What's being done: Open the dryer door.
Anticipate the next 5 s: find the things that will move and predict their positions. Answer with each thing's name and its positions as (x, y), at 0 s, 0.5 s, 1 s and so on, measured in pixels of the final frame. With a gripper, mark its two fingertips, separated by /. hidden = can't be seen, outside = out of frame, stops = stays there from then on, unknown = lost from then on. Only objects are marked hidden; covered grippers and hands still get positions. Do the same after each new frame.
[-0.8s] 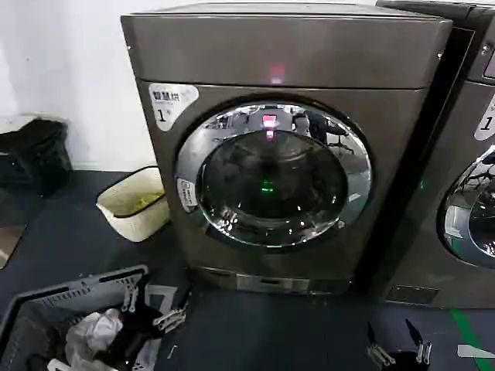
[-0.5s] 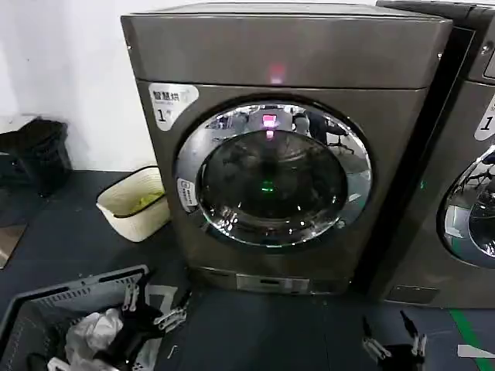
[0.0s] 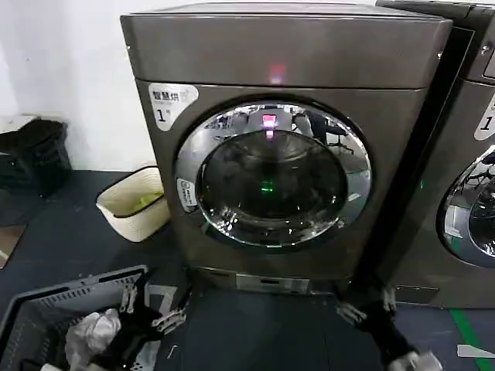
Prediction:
round chrome-rimmed glass dryer door: (273, 175) (273, 175) (273, 175) (273, 175) (273, 175) (273, 175) (272, 175) (271, 175) (269, 185) (268, 204) (282, 231)
robot's left gripper: (157, 274)/(190, 289) (154, 278)/(188, 293) (152, 278)/(187, 293) (152, 278)/(187, 293) (151, 277)/(186, 292) (150, 277)/(186, 292) (150, 278)/(185, 292) (148, 278)/(184, 293) (143, 273)/(178, 288) (105, 240)/(135, 260) (114, 227)/(139, 247)
robot's right gripper: (319, 263)/(349, 250) (273, 226)/(298, 208) (252, 212)/(273, 192) (233, 207)/(253, 186) (211, 206)/(231, 184) (194, 206)/(213, 183) (179, 205)/(198, 182) (165, 211)/(182, 187) (166, 246)/(177, 215) (189, 296)/(188, 255) (238, 354)/(220, 303)

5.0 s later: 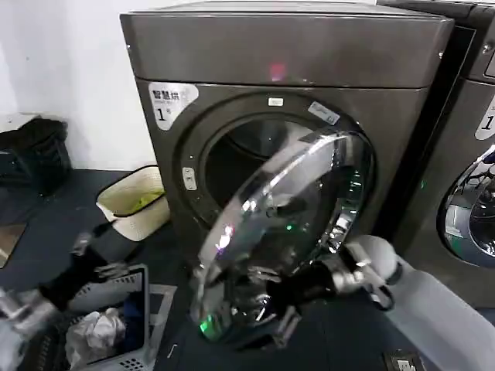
round chrome-rimmed glass dryer door: (282, 231) (288, 239) (366, 267) (428, 270) (452, 260) (457, 245) (456, 232) (455, 232) (457, 240) (458, 248) (458, 250)
robot's left gripper: (114, 227)/(139, 247) (212, 235)/(230, 264) (272, 253)/(288, 290) (322, 260)/(338, 299) (380, 257)/(397, 297) (427, 252)/(444, 292) (421, 241)/(439, 277) (413, 236)/(433, 269) (362, 270)/(379, 311) (205, 273)/(219, 302) (113, 286)/(135, 302)
robot's right gripper: (238, 354)/(220, 303) (301, 335)/(289, 285) (383, 319)/(392, 277) outside outside outside outside outside outside outside outside

